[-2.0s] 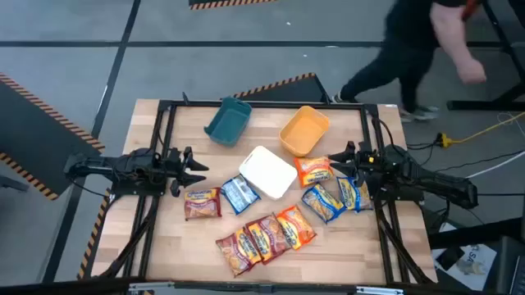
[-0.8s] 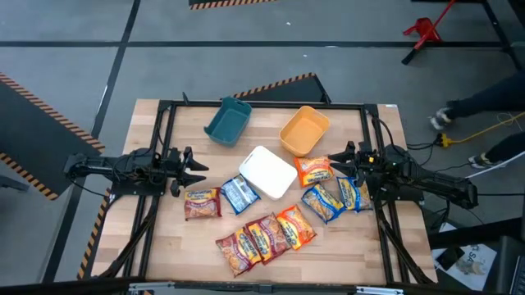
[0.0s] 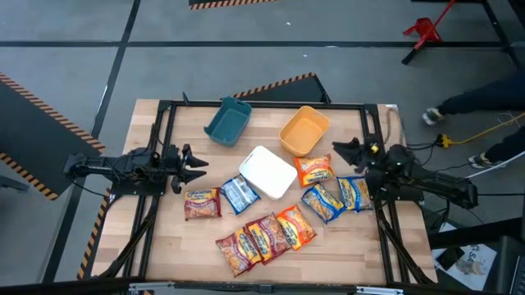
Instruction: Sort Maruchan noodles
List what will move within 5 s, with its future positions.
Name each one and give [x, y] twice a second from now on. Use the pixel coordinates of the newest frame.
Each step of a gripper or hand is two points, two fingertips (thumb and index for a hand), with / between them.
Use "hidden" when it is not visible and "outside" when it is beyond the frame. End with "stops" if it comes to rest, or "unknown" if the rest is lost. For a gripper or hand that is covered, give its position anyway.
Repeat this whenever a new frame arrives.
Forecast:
orange noodle packet: [314, 170] [314, 170] [314, 170] [314, 170] [316, 172] [320, 172] [318, 161] [311, 134] [306, 128] [304, 133] [303, 134]
human hand on the right: outside outside outside outside outside outside outside [349, 293]/[346, 286] [343, 291]/[338, 283] [338, 289]/[331, 278] outside
robot's left gripper: [208, 163]/[206, 171] [202, 149]/[200, 156] stops
robot's right gripper: [335, 146]/[333, 143] [323, 149]/[325, 144] [323, 168]/[327, 156] [318, 169]/[320, 152] [323, 175]/[323, 166] [325, 170]/[325, 169] [326, 159]/[326, 159] [313, 116]/[313, 116] [311, 120]/[311, 120] [309, 125]/[308, 123] [312, 140]/[317, 130]

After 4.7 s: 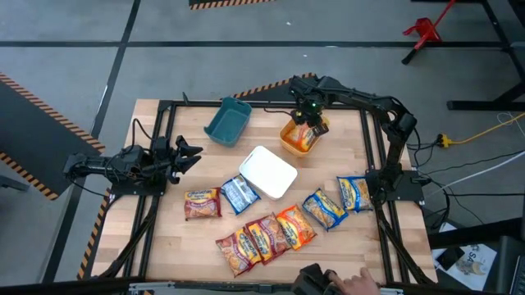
blue noodle packet: [355, 193] [355, 193] [355, 193] [356, 194] [357, 194] [350, 191] [338, 184] [320, 173] [298, 158] [281, 147] [281, 146]
robot's right gripper: [309, 125]/[306, 119] [323, 158]/[330, 148] [337, 184]/[349, 177] [338, 188]/[351, 184] [344, 189]/[354, 185] [344, 188]/[345, 187] [335, 181]/[335, 181] [309, 150]/[309, 150] [265, 129]/[265, 129] [291, 143]/[295, 136] [287, 136]/[299, 123]

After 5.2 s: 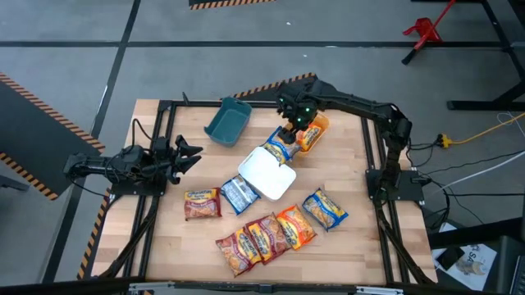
orange noodle packet: [306, 135] [308, 135] [308, 135] [308, 135] [308, 134] [308, 134] [305, 138] [301, 143] [301, 145] [301, 143] hidden
blue noodle packet: [281, 146] [281, 145] [279, 145] [283, 150] [284, 152] [284, 152] [283, 152] [281, 154] stops
orange plastic bin: [305, 129] [305, 129] [305, 129] [305, 129] [305, 129] [305, 129] [302, 133] [297, 139] [298, 141] [299, 140] [302, 133]
robot's right gripper: [284, 143]/[296, 131] [282, 151]/[292, 141] [288, 148]/[290, 145] [288, 146]/[288, 146] [288, 149]/[292, 142] [286, 152]/[292, 140] [286, 162]/[291, 153] [286, 165]/[289, 159] [289, 164]/[292, 158] [297, 179]/[299, 171] [300, 162]/[303, 155]

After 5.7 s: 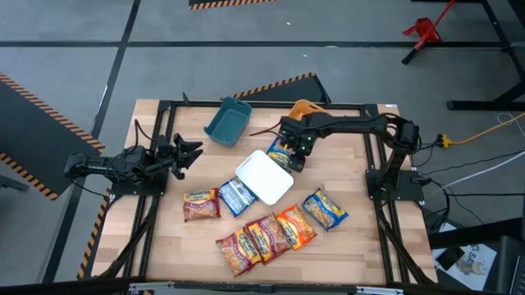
blue noodle packet: [281, 154] [281, 157] [281, 156] hidden hidden hidden [268, 136] [241, 116] [227, 113] [228, 122] [228, 126]
robot's right gripper: [293, 165]/[296, 159] [291, 165]/[291, 149] [293, 167]/[284, 152] [292, 164]/[282, 150] [289, 158]/[286, 152] [288, 156]/[287, 155] [282, 145]/[282, 144] [247, 117]/[247, 116] [227, 118]/[227, 118] [229, 119]/[232, 116] [230, 124]/[235, 114]

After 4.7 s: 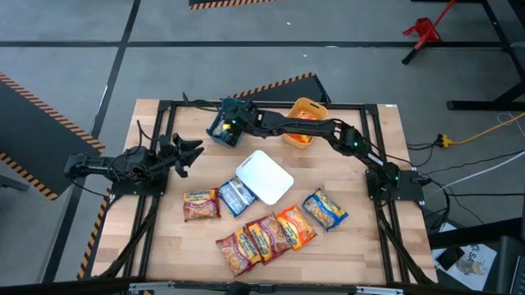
blue noodle packet: [325, 210] [325, 210] [325, 210] [325, 211] [323, 214] [319, 216] [309, 200] [293, 176] [257, 126] [232, 116] [234, 113]
robot's right gripper: [228, 123]/[233, 116] [245, 127]/[249, 116] [303, 173]/[307, 163] [323, 210]/[336, 197] [319, 217]/[328, 208] [321, 217]/[324, 214] [319, 208]/[319, 207] [298, 174]/[298, 174] [260, 123]/[260, 123] [238, 117]/[238, 117] [239, 116]/[239, 116]

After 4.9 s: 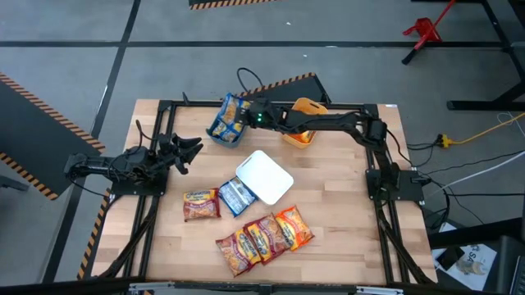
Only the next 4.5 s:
robot's left gripper: [201, 140]/[203, 145] [201, 140]/[203, 145] [204, 149]/[203, 155] [206, 153]/[203, 157] [220, 169]/[222, 174] [227, 184]/[229, 190] [230, 189]/[231, 198] [230, 195]/[231, 199] stops
robot's right gripper: [239, 116]/[239, 116] [239, 115]/[241, 116] [223, 120]/[227, 118] [245, 142]/[247, 134] [282, 151]/[285, 140] [298, 165]/[302, 153] [298, 175]/[305, 162] [291, 191]/[297, 178] [276, 196]/[276, 182] [248, 214]/[241, 204]

